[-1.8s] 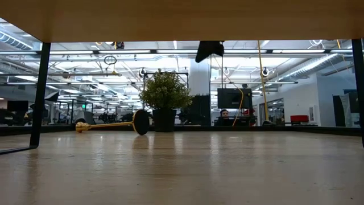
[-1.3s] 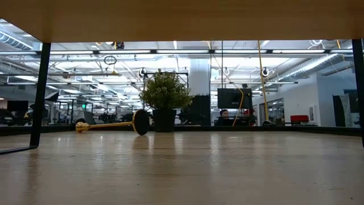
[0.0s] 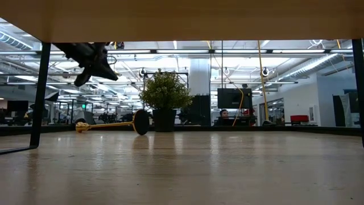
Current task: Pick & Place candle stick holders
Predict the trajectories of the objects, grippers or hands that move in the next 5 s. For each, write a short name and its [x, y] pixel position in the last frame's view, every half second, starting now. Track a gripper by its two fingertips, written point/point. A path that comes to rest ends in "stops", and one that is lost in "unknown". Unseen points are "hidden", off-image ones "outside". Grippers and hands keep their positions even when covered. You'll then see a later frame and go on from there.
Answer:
gold candlestick holder with round base: [115, 124] [115, 124] [115, 124] [115, 124] [115, 124] [112, 122] [108, 120] [108, 111] [117, 92] [126, 69] [130, 48]
left gripper: [115, 80]/[118, 79] [101, 95]/[103, 94] [91, 109]/[97, 108] [93, 117]/[107, 115] [90, 127]/[106, 123] [92, 123]/[104, 120] [96, 117]/[103, 115] [100, 100]/[103, 99] [106, 73]/[109, 72] [115, 57]/[118, 56] outside

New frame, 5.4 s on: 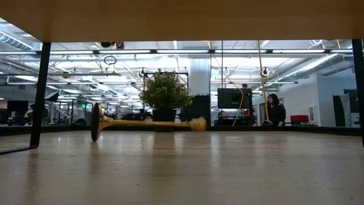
gold candlestick holder with round base: [144, 122] [152, 124] [159, 124] [168, 124] [182, 124] [219, 123] [278, 123] [292, 123] [287, 123] [281, 123] [279, 124]
right gripper: outside outside outside outside [244, 64]/[244, 78] [267, 123]/[263, 124] [259, 135]/[255, 133] [239, 131]/[237, 130] [232, 130]/[230, 129] [225, 128]/[223, 127] [221, 128]/[218, 126]

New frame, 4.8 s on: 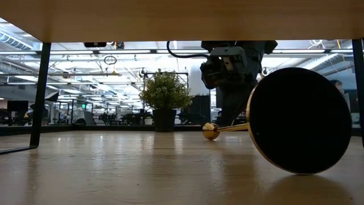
gold candlestick holder with round base: [278, 124] [280, 124] [284, 124] [289, 124] [296, 124] [303, 124] [309, 124] [316, 124] [320, 125] [324, 125] [323, 125]
left gripper: outside [96, 54]/[100, 35] [100, 77]/[105, 58] [103, 79]/[105, 62] [103, 81]/[101, 66] [103, 83]/[98, 69] [99, 85]/[94, 71] [96, 87]/[89, 73] [94, 87]/[88, 74] stops
right gripper: [221, 128]/[218, 126] [221, 128]/[219, 126] [221, 122]/[220, 122] [220, 110]/[223, 110] [227, 99]/[230, 99] [234, 88]/[237, 87] [235, 100]/[248, 102] [237, 113]/[259, 118] [249, 127]/[267, 131] [262, 141]/[275, 143] [262, 142]/[269, 143]

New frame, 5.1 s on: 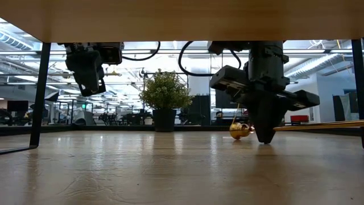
gold candlestick holder with round base: [323, 125] [290, 119] [261, 113] [240, 108] [213, 85] [185, 58] [163, 33] [155, 20] hidden hidden hidden
left gripper: [93, 88]/[86, 75] [93, 88]/[86, 75] [93, 88]/[86, 75] [93, 88]/[86, 75] [100, 75]/[97, 60] [108, 58]/[109, 42] [113, 48]/[117, 31] outside outside outside outside
right gripper: [262, 142]/[267, 143] [242, 126]/[246, 127] [225, 111]/[229, 112] [215, 99]/[218, 100] outside outside outside outside outside outside outside

